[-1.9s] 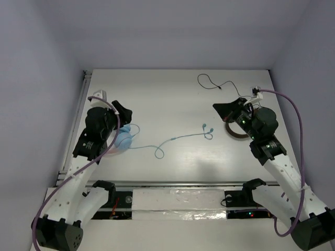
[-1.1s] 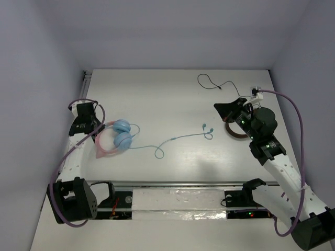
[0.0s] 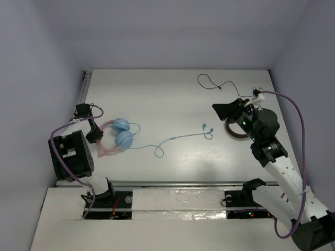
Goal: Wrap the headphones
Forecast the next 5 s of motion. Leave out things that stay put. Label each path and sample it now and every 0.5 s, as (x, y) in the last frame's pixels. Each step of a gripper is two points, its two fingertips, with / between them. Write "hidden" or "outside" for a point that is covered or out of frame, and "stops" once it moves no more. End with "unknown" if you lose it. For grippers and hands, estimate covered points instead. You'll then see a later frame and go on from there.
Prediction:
pink and blue cat-ear headphones: (118, 136) (126, 129) (127, 129) (127, 129) (136, 124) (142, 106) (146, 97) (143, 91) (144, 105) (156, 128) (170, 144)
robot's left gripper: (96, 141)/(100, 139) (106, 137)/(113, 134) (106, 133)/(112, 131) (108, 136)/(114, 134) (115, 129)/(117, 128) (119, 101)/(121, 100) (128, 97)/(130, 97) (127, 91)/(129, 91) (122, 108)/(125, 107) (136, 129)/(138, 129) (152, 142)/(154, 142)
robot's right gripper: (213, 104)/(217, 104) (212, 105)/(216, 105) (211, 105)/(215, 105) (212, 105)/(214, 105) (203, 111)/(203, 111) (179, 122)/(188, 116) (168, 125)/(176, 120) (170, 118)/(170, 118) (205, 89)/(205, 89) (195, 64)/(195, 64) (163, 75)/(163, 75)

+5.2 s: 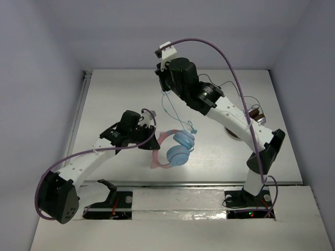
pink and blue cat-ear headphones: (175, 149) (181, 144) (181, 137) (179, 129) (175, 118) (178, 113) (174, 105) (163, 92) (146, 94) (153, 113) (161, 133)
robot's left gripper: (158, 147)/(160, 147) (165, 142)/(167, 142) (164, 129)/(165, 130) (164, 121)/(166, 121) (153, 114)/(155, 114) (156, 109)/(158, 110) (150, 103)/(153, 103) (136, 94)/(139, 93) (117, 99)/(120, 98) (127, 120)/(130, 119) (140, 129)/(143, 130)
robot's right gripper: (160, 75)/(160, 75) (162, 90)/(162, 90) (175, 100)/(175, 100) (172, 112)/(172, 112) (167, 120)/(169, 118) (162, 119)/(166, 114) (161, 127)/(163, 123) (162, 138)/(162, 138) (161, 149)/(161, 149) (165, 137)/(165, 137) (168, 137)/(168, 137)

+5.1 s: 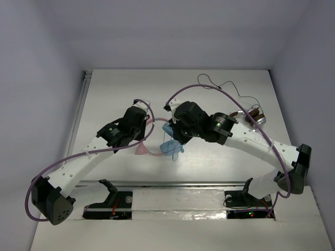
pink and blue cat-ear headphones: (163, 139) (170, 145) (177, 154) (176, 151) (174, 144) (174, 132) (175, 123) (174, 115) (174, 106) (172, 98) (166, 90)
robot's left gripper: (140, 131)/(143, 132) (151, 134)/(153, 135) (159, 142)/(161, 144) (158, 139)/(160, 141) (156, 131)/(158, 132) (154, 117)/(156, 118) (154, 113)/(156, 114) (153, 103)/(155, 104) (152, 97)/(154, 98) (149, 91)/(151, 91) (141, 86)/(144, 86)
robot's right gripper: (174, 137)/(174, 137) (189, 131)/(189, 131) (183, 119)/(183, 119) (196, 120)/(196, 120) (202, 121)/(202, 121) (189, 126)/(189, 126) (183, 129)/(185, 128) (173, 138)/(180, 135) (176, 152)/(183, 150) (178, 159)/(181, 159) (173, 173)/(173, 173)

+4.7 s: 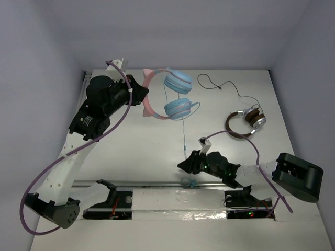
pink and blue cat-ear headphones: (170, 94) (163, 89) (154, 98) (162, 120) (171, 139) (174, 149) (180, 151) (181, 149) (181, 144) (181, 142) (185, 142)
robot's left gripper: (145, 88)/(148, 89) (136, 88)/(139, 88) (129, 102)/(132, 101) (136, 122)/(139, 122) (148, 137)/(151, 137) (153, 145)/(156, 145) (161, 147)/(163, 147) (162, 144)/(165, 145) (160, 140)/(163, 140) (160, 138)/(163, 138) (164, 135)/(167, 135)
robot's right gripper: (177, 165)/(179, 164) (166, 175)/(166, 175) (160, 186)/(160, 186) (165, 167)/(165, 167) (172, 139)/(172, 139) (179, 138)/(179, 138) (187, 120)/(187, 120) (187, 112)/(187, 112) (187, 105)/(187, 105) (181, 101)/(181, 101) (180, 103)/(180, 103)

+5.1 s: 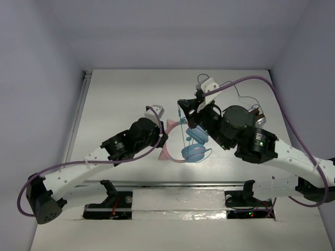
pink and blue cat-ear headphones: (187, 142) (182, 150) (184, 154) (187, 153) (180, 143) (180, 128) (181, 116) (181, 115) (182, 110) (183, 102) (181, 89)
robot's left gripper: (165, 135)/(168, 136) (163, 142)/(166, 143) (167, 145)/(169, 146) (166, 142)/(169, 143) (163, 131)/(165, 132) (159, 113)/(162, 114) (158, 108)/(160, 108) (159, 107)/(161, 108) (159, 100)/(162, 101) (158, 94)/(161, 94) (155, 84)/(158, 84)
robot's right gripper: (179, 99)/(179, 99) (175, 94)/(175, 94) (180, 95)/(180, 95) (196, 105)/(196, 105) (187, 123)/(191, 122) (189, 137)/(190, 136) (177, 142)/(187, 138) (177, 131)/(177, 131) (175, 132)/(175, 132) (178, 134)/(178, 134) (181, 142)/(181, 142)

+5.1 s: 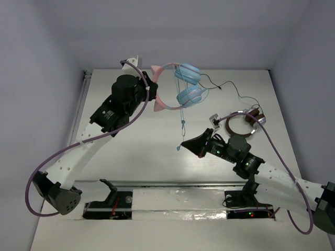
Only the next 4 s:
pink and blue cat-ear headphones: (181, 87) (176, 97) (179, 110) (182, 122) (184, 128) (184, 141) (181, 142) (178, 141) (178, 141)
robot's left gripper: (153, 84)/(156, 84) (151, 96)/(154, 96) (159, 114)/(161, 114) (162, 122)/(165, 122) (163, 125)/(166, 125) (163, 136)/(165, 137) (160, 135)/(164, 135) (153, 118)/(170, 118) (133, 109)/(152, 108)
robot's right gripper: (181, 144)/(181, 144) (180, 145)/(180, 145) (175, 129)/(175, 129) (177, 122)/(177, 122) (174, 117)/(179, 117) (197, 115)/(197, 115) (218, 122)/(218, 122) (235, 113)/(247, 116) (262, 112)/(271, 116)

